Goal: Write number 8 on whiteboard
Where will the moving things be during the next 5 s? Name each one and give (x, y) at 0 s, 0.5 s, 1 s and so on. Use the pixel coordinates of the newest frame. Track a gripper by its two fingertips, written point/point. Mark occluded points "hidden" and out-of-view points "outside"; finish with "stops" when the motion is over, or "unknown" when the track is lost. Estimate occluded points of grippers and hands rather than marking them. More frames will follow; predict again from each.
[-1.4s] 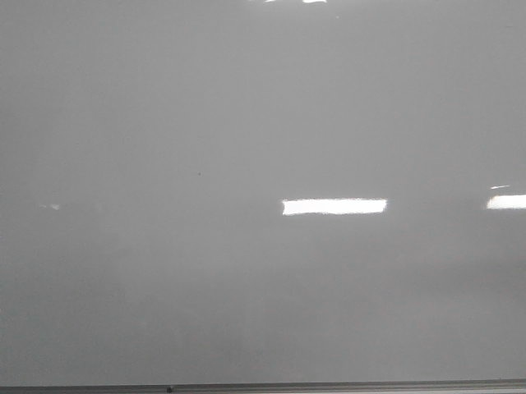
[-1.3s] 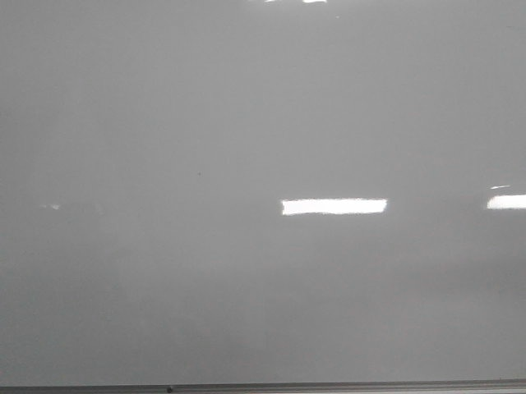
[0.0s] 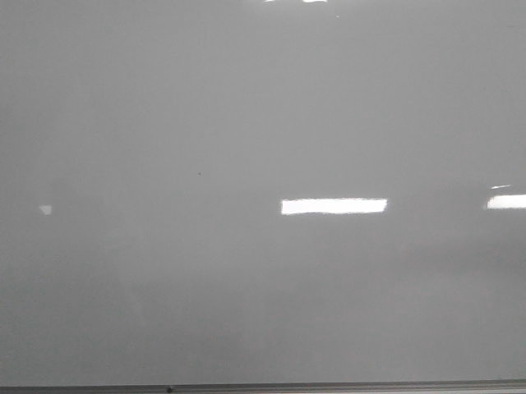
whiteboard marker with taped red piece: hidden hidden hidden hidden hidden hidden hidden (51, 63) (157, 83) (162, 90) (162, 95)
left gripper: outside outside outside outside outside outside outside (67, 116)/(56, 89) (173, 164)/(173, 131) (181, 171)/(181, 137) (181, 174)/(182, 140)
right gripper: outside outside outside outside outside outside outside outside (501, 52)/(464, 37) (236, 67)/(174, 35) (222, 75)/(173, 48)

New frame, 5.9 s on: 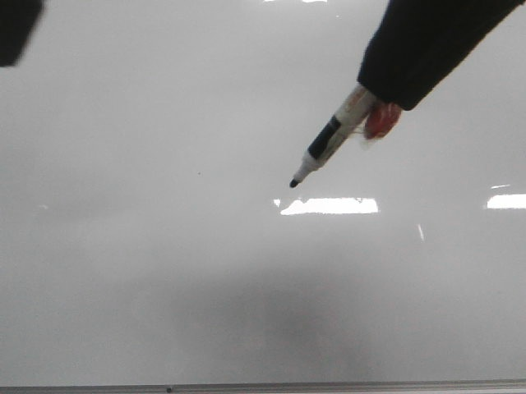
whiteboard marker with taped red piece: (357, 113) (272, 53) (207, 71) (252, 107) (200, 173) (210, 130) (208, 92) (173, 47) (121, 17) (65, 50) (10, 82)
right gripper: (393, 100)/(372, 82) (304, 40)/(292, 25) (230, 60)/(221, 46) (275, 96)/(266, 80) (219, 163)/(211, 148) (231, 121)/(223, 104) (229, 82)/(220, 66) (220, 66)/(211, 50) outside outside (54, 52)/(16, 33)

